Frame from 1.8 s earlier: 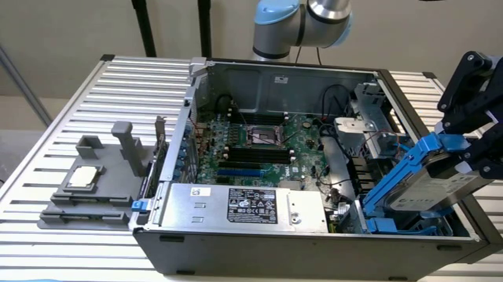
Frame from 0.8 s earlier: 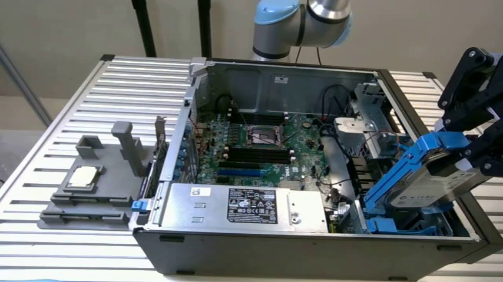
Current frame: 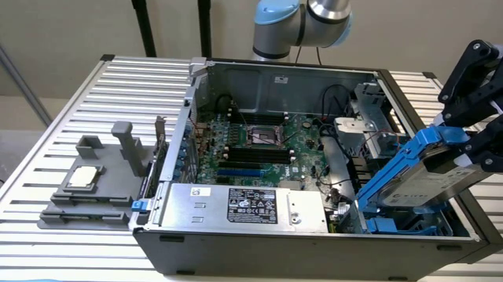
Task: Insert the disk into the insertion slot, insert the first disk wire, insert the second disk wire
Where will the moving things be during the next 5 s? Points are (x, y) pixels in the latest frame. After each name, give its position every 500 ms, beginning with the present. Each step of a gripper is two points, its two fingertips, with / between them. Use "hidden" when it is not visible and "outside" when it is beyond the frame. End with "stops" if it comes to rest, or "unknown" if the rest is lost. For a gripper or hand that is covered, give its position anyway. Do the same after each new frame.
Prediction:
hard disk in blue caddy: (424, 172) (423, 169) (422, 164) (421, 158) (419, 152) (418, 145) (422, 140) (429, 136) (436, 132) (443, 128) (449, 137)
gripper: (425, 147)/(434, 166) (424, 144)/(434, 163) (424, 140)/(433, 158) (419, 130)/(428, 148) (417, 125)/(425, 142) (416, 119)/(425, 136) (417, 112)/(426, 128) (420, 101)/(429, 117) (433, 85)/(443, 101) (445, 89)/(456, 106) (456, 105)/(468, 124)

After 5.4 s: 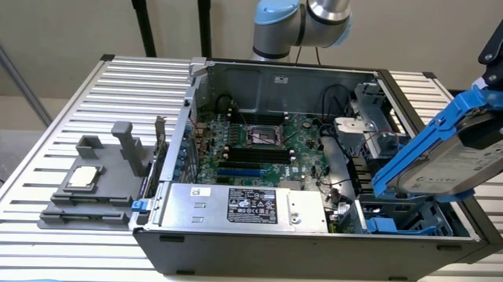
hard disk in blue caddy: (452, 150) (448, 158) (445, 164) (442, 168) (439, 172) (435, 172) (428, 164) (427, 164) (428, 164) (431, 164) (435, 160)
gripper: (458, 119)/(471, 139) (453, 128)/(465, 148) (451, 135)/(462, 155) (450, 141)/(461, 161) (446, 147)/(457, 167) (437, 147)/(447, 166) (429, 140)/(438, 158) (427, 138)/(435, 155) (428, 139)/(437, 157) (432, 139)/(441, 157) (436, 134)/(446, 152)

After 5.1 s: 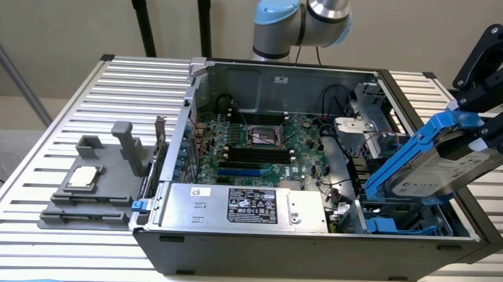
hard disk in blue caddy: (435, 159) (438, 158) (438, 157) (435, 157) (431, 155) (427, 150) (426, 151) (427, 154) (432, 155) (433, 163) (432, 168)
gripper: (437, 134)/(446, 152) (441, 131)/(451, 149) (439, 133)/(449, 152) (436, 134)/(446, 152) (433, 130)/(442, 148) (429, 126)/(437, 143) (426, 128)/(435, 145) (428, 126)/(437, 143) (433, 128)/(442, 146) (437, 139)/(446, 157) (433, 145)/(442, 163)

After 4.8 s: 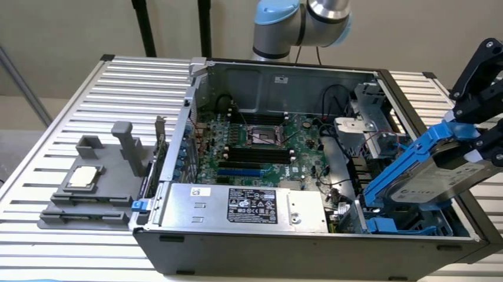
hard disk in blue caddy: (432, 168) (431, 170) (430, 171) (430, 171) (430, 172) (430, 172) (430, 173) (429, 174) (428, 177) stops
gripper: (434, 143)/(444, 161) (432, 146)/(441, 164) (432, 147)/(441, 165) (432, 148)/(441, 166) (432, 149)/(442, 167) (432, 149)/(441, 167) (431, 149)/(440, 167) (431, 150)/(441, 169) (429, 153)/(439, 171) stops

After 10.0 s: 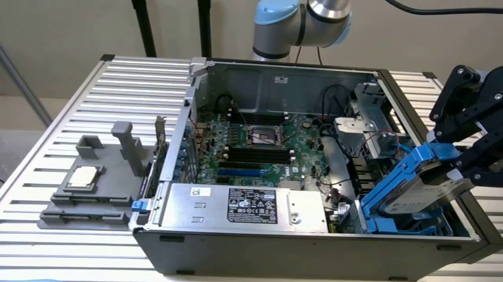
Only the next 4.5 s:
hard disk in blue caddy: (420, 183) (420, 182) (420, 182) (407, 198) (396, 210) (390, 215) stops

